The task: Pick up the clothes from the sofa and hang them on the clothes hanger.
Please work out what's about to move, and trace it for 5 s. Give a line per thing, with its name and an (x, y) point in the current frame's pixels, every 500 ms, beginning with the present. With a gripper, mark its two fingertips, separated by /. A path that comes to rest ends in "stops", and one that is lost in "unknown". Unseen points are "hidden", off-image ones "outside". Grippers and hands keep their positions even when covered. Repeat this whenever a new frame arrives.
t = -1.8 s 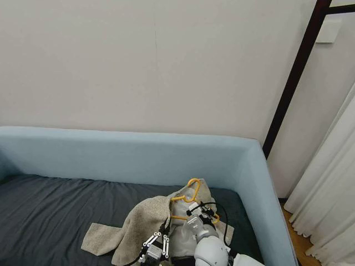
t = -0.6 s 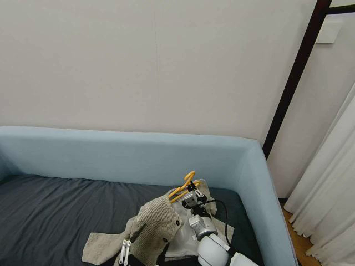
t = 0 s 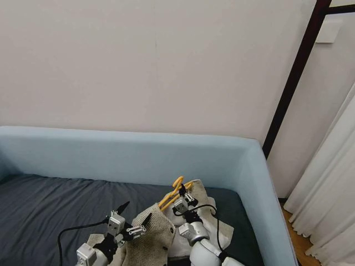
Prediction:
yellow plastic hanger: (169, 197) (168, 198) (168, 199) (167, 200) (162, 195) (154, 190) (149, 186) (150, 187) (150, 186) stops
robot's left gripper: (130, 204)/(150, 214) (141, 208)/(160, 217) (152, 218)/(163, 224) (151, 219)/(153, 219) (144, 213)/(146, 213) (138, 209)/(138, 210) stops
robot's right gripper: (182, 187)/(181, 187) (183, 188)/(182, 188) (179, 188)/(179, 188) (179, 188)/(178, 189) (179, 189)/(177, 190) (196, 187)/(184, 193) (195, 179)/(186, 189) (192, 178)/(181, 187) (186, 185)/(178, 192) (185, 190)/(182, 194) (185, 192)/(185, 192)

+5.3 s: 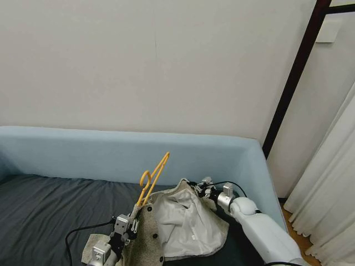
beige knit cardigan: (161, 229) (159, 221) (161, 211) (160, 208) (157, 210) (155, 212) (155, 212) (150, 213) (147, 214) (147, 216) (144, 222)
yellow plastic hanger: (150, 184) (164, 181) (164, 185) (158, 189) (159, 186) (164, 181) (161, 181) (159, 184) (158, 185) (156, 187) (155, 196)
robot's left gripper: (138, 210)/(139, 210) (149, 207)/(150, 208) (149, 210)/(149, 210) (142, 208)/(143, 209) (150, 214)/(150, 214) (151, 202)/(152, 203) (146, 203)/(146, 203) (137, 199)/(137, 200) (133, 200)/(133, 201) (130, 200)/(130, 201) (131, 205)/(131, 205)
robot's right gripper: (189, 183)/(189, 183) (197, 157)/(197, 157) (200, 138)/(200, 138) (188, 133)/(188, 133) (155, 153)/(155, 153) (160, 181)/(160, 181) (172, 184)/(172, 184) (173, 208)/(173, 208) (169, 207)/(168, 211) (179, 177)/(171, 196) (190, 183)/(188, 210)

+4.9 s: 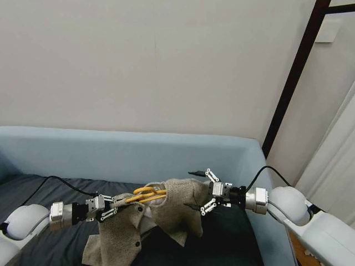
beige knit cardigan: (145, 222) (143, 225) (142, 229) (144, 229) (147, 227) (155, 217) (165, 202) (168, 195) (166, 195) (166, 197) (165, 202)
yellow plastic hanger: (155, 194) (155, 202) (155, 208) (155, 210) (156, 204) (161, 186) (167, 165) (168, 158) (166, 158) (164, 161) (160, 167)
robot's left gripper: (131, 202)/(131, 203) (133, 211)/(133, 212) (132, 212)/(132, 213) (131, 213)/(131, 214) (130, 203)/(131, 206) (119, 168)/(122, 187) (121, 164)/(142, 176) (117, 175)/(139, 182) (126, 176)/(136, 179) (135, 174)/(135, 174) (154, 180)/(154, 180)
robot's right gripper: (191, 176)/(186, 202) (182, 194)/(179, 221) (185, 197)/(185, 220) (188, 210)/(188, 219) (191, 209)/(191, 211) (195, 198)/(195, 199) (203, 180)/(202, 182) (202, 176)/(201, 177) (200, 176)/(200, 177) (199, 178)/(198, 179) (194, 184)/(194, 186)

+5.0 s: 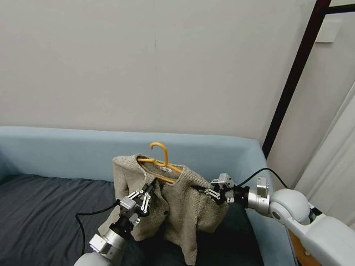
beige knit cardigan: (165, 202) (160, 190) (168, 181) (191, 172) (232, 159) (273, 147) (313, 134) (321, 134) (329, 133) (335, 132) (325, 123)
yellow plastic hanger: (160, 167) (161, 154) (165, 138) (187, 121) (238, 103) (289, 85) (339, 66) hidden hidden hidden hidden
robot's left gripper: (154, 180)/(154, 180) (146, 180)/(146, 180) (133, 175)/(145, 178) (111, 185)/(135, 186) (107, 184)/(131, 186) (108, 182)/(132, 183) (107, 180)/(132, 180) (108, 179)/(132, 180) (107, 181)/(132, 181) (109, 178)/(134, 179) (110, 177)/(134, 178)
robot's right gripper: (194, 184)/(194, 186) (192, 177)/(191, 178) (195, 164)/(194, 165) (217, 146)/(216, 146) (270, 117)/(268, 117) (321, 99)/(319, 99) outside outside outside outside outside

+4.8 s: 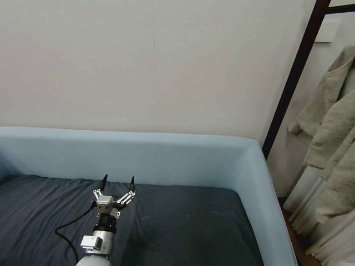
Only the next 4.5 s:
beige knit cardigan: (332, 131) (315, 112) (310, 101) (304, 103) (298, 108) (298, 115) (301, 111) (299, 95) (303, 98) (305, 100)
yellow plastic hanger: hidden (341, 48) (336, 32) (334, 33) (330, 38) stops
robot's left gripper: (108, 177)/(132, 178) (113, 179)/(136, 181) (112, 181)/(135, 182) (109, 180)/(133, 181) (108, 180)/(131, 181) (104, 180)/(128, 179) (99, 188)/(123, 185) (98, 194)/(123, 190) (94, 212)/(122, 208) (98, 220)/(126, 215)
robot's right gripper: outside outside (347, 60)/(345, 60) (343, 55)/(341, 55) (323, 65)/(322, 65) (338, 59)/(326, 59) (307, 91)/(279, 91) (294, 162)/(265, 163) (284, 198)/(255, 199) (276, 222)/(250, 222)

